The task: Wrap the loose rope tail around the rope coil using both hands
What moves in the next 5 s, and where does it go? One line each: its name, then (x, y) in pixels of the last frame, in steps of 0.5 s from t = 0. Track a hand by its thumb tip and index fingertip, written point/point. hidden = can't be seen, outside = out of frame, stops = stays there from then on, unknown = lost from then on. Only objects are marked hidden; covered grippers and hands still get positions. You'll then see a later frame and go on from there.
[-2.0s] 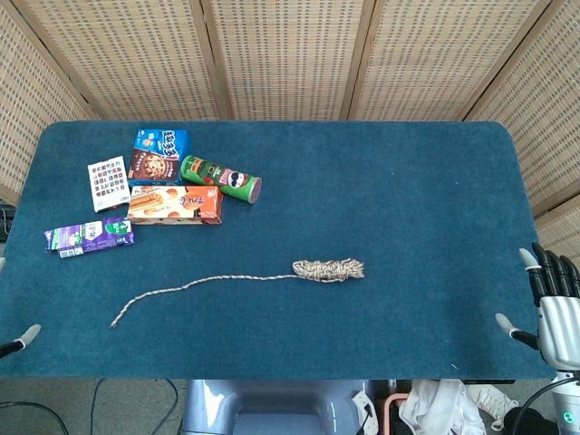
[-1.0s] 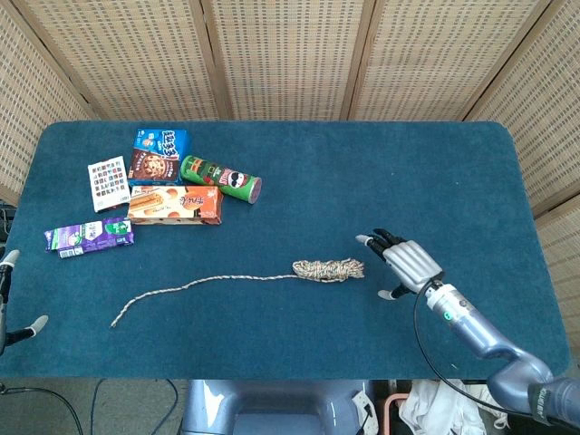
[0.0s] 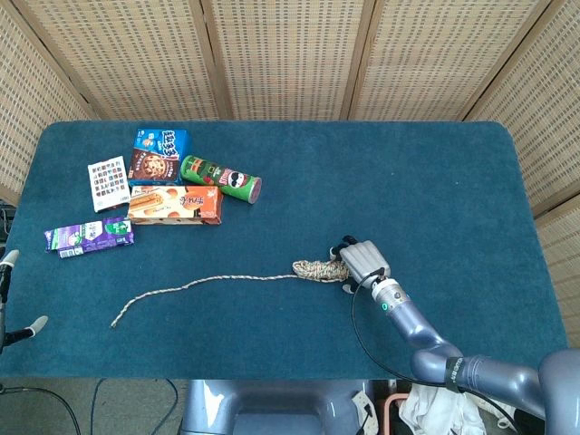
beige rope coil with tail: (317, 271) (315, 271) (330, 268) (337, 274) (335, 275) (333, 275) (333, 275) (333, 275) (333, 275) (320, 271) (283, 256)
left robot hand: (46, 318)/(16, 252) (45, 318)/(15, 252) (68, 315)/(58, 259) (130, 304)/(130, 271) (156, 294)/(155, 274) (168, 294)/(169, 279) (169, 290)/(169, 284) (165, 287)/(166, 283) (162, 285)/(163, 280) (157, 273)/(157, 268) (142, 255)/(143, 251)
right robot hand: (344, 287)/(332, 258) (338, 279)/(331, 259) (354, 276)/(348, 257) (362, 281)/(355, 264) (360, 284)/(353, 265) (358, 284)/(352, 265) (357, 283)/(351, 265) (357, 283)/(351, 265) (357, 282)/(351, 264) (344, 279)/(339, 260) (308, 263)/(302, 243)

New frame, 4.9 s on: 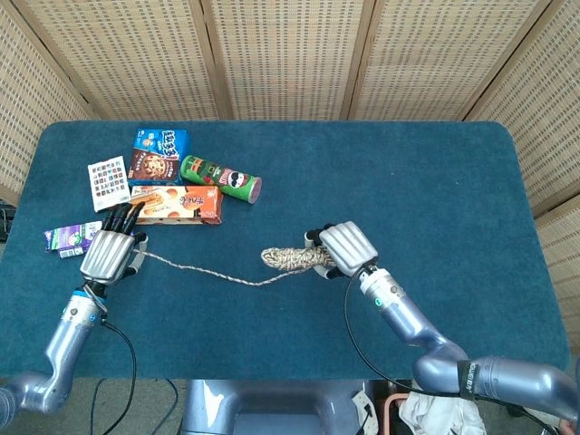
beige rope coil with tail: (290, 260) (254, 242) (255, 241) (252, 256) (245, 273) (238, 285) (233, 275) (243, 238) (270, 198) (295, 173) (300, 183)
left robot hand: (142, 254)/(143, 249) (139, 261)/(140, 257) (160, 272)/(161, 266) (203, 229)/(201, 223) (238, 197)/(237, 191) (228, 161)/(226, 155) (190, 146)/(188, 139) (175, 170)/(174, 164) (176, 211)/(176, 206) (172, 254)/(174, 248) (176, 275)/(179, 270)
right robot hand: (315, 266)/(309, 247) (278, 251)/(274, 231) (278, 250)/(275, 231) (274, 266)/(269, 247) (265, 281)/(259, 263) (257, 292)/(249, 274) (250, 287)/(243, 265) (258, 256)/(255, 232) (281, 218)/(284, 194) (304, 192)/(310, 170) (310, 199)/(315, 177)

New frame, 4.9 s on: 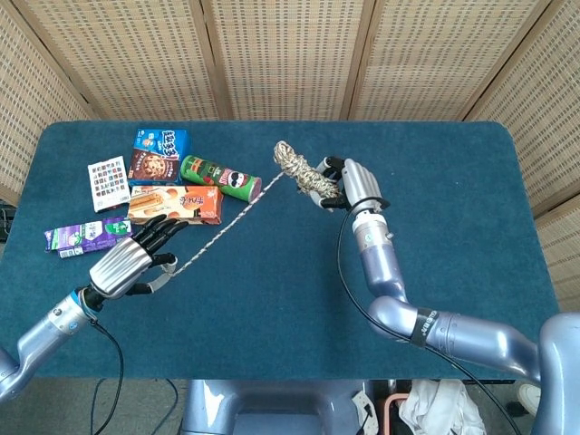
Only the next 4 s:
beige rope coil with tail: (304, 176) (288, 210) (269, 237) (260, 260) (251, 262) (250, 238) (271, 216) (277, 210) (277, 212)
left robot hand: (169, 276)/(171, 271) (207, 270)/(209, 265) (258, 239)/(259, 233) (246, 188)/(246, 182) (217, 170)/(215, 165) (215, 191)/(214, 185) (212, 221)/(212, 214) (213, 245)/(213, 206) (181, 250)/(172, 184)
right robot hand: (312, 193)/(318, 170) (303, 222)/(303, 201) (284, 248)/(281, 226) (277, 269)/(271, 249) (268, 273)/(260, 252) (265, 256)/(260, 232) (283, 234)/(283, 211) (287, 228)/(289, 205) (287, 229)/(289, 206)

